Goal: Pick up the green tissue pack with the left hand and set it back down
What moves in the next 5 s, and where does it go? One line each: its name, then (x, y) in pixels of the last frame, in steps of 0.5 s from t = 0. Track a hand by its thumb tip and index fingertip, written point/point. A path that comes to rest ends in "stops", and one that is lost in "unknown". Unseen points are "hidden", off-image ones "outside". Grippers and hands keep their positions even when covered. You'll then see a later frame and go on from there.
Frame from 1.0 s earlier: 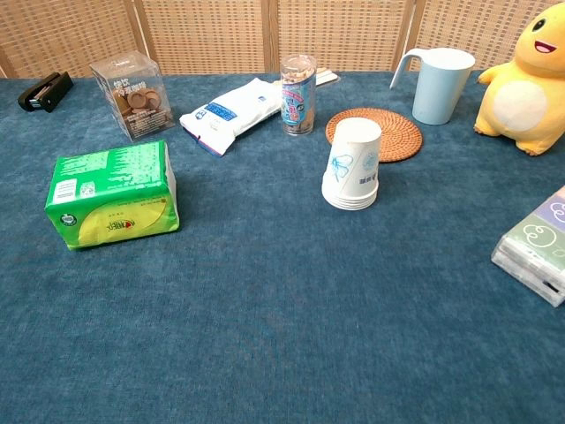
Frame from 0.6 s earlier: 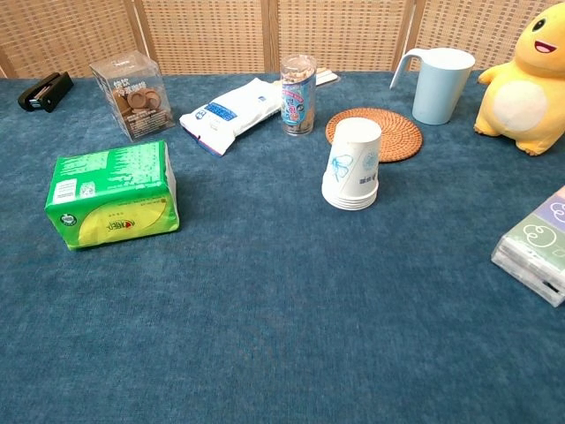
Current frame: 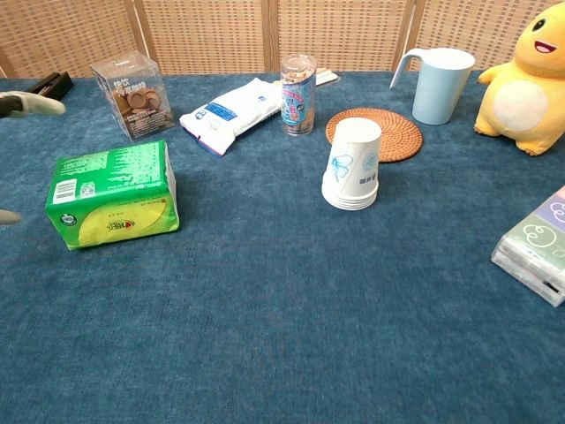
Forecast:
green tissue pack: (115, 194) (117, 193) (109, 191) (109, 230) (110, 222) (115, 208) (115, 208) (113, 209) (122, 214) (129, 224) (129, 193)
left robot hand: (19, 218)/(64, 110) (77, 215)/(114, 135) (71, 206)/(98, 150) (67, 219)/(117, 181) (71, 214)/(113, 185) (72, 176)/(112, 88) (35, 226)/(104, 125) (66, 238)/(109, 170) (73, 233)/(116, 170) (73, 231)/(122, 177) (79, 191)/(126, 106)

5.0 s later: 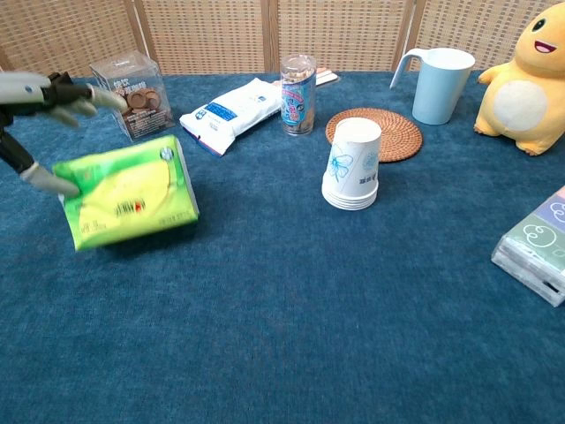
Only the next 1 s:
green tissue pack: (129, 193) (133, 184) (134, 180)
left robot hand: (79, 191)/(126, 106) (22, 149)/(63, 56) outside

